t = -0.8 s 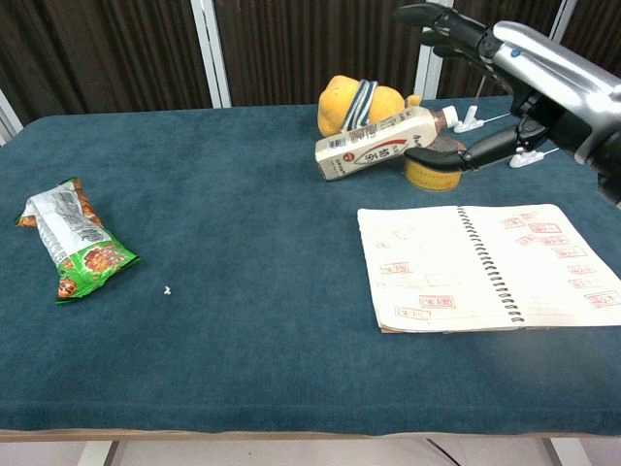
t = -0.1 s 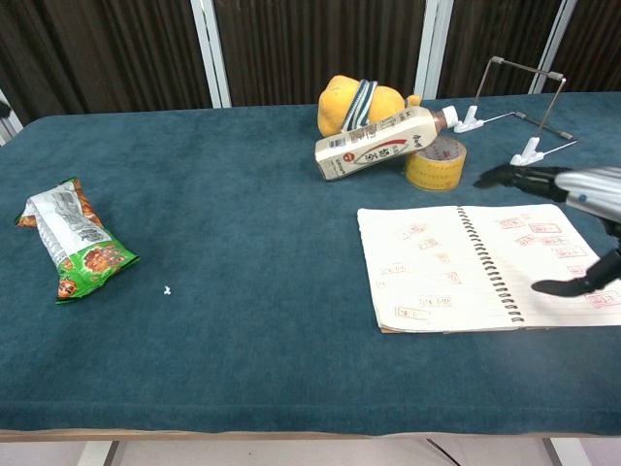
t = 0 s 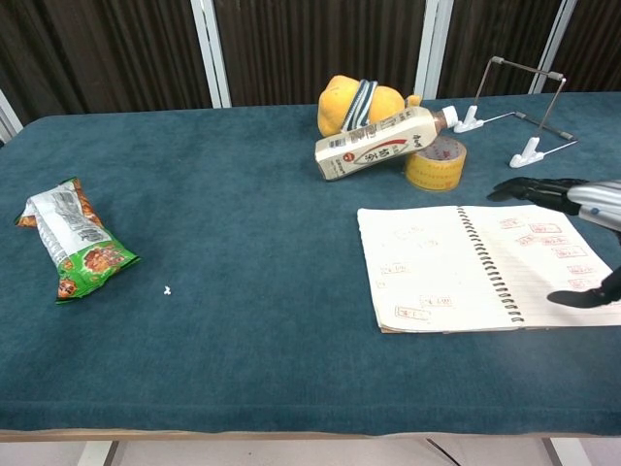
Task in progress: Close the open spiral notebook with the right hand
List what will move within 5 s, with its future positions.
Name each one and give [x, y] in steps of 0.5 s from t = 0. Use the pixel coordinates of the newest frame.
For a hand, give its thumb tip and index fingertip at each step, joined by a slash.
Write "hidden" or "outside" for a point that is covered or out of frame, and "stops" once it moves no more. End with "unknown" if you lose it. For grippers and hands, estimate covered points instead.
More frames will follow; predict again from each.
spiral notebook with tan cover: [490, 267] [490, 267] [489, 266] [480, 259] [463, 250] [440, 237] [391, 238] [366, 252] stops
right robot hand: [548, 297]/[488, 197] [572, 333]/[513, 240] [566, 329]/[511, 243] [555, 311]/[509, 249] [539, 283]/[510, 255] [510, 258]/[510, 254] [434, 274]/[406, 270] [382, 293]/[284, 297] [397, 234]/[304, 179] [433, 261]/[365, 202] [451, 263]/[392, 206]

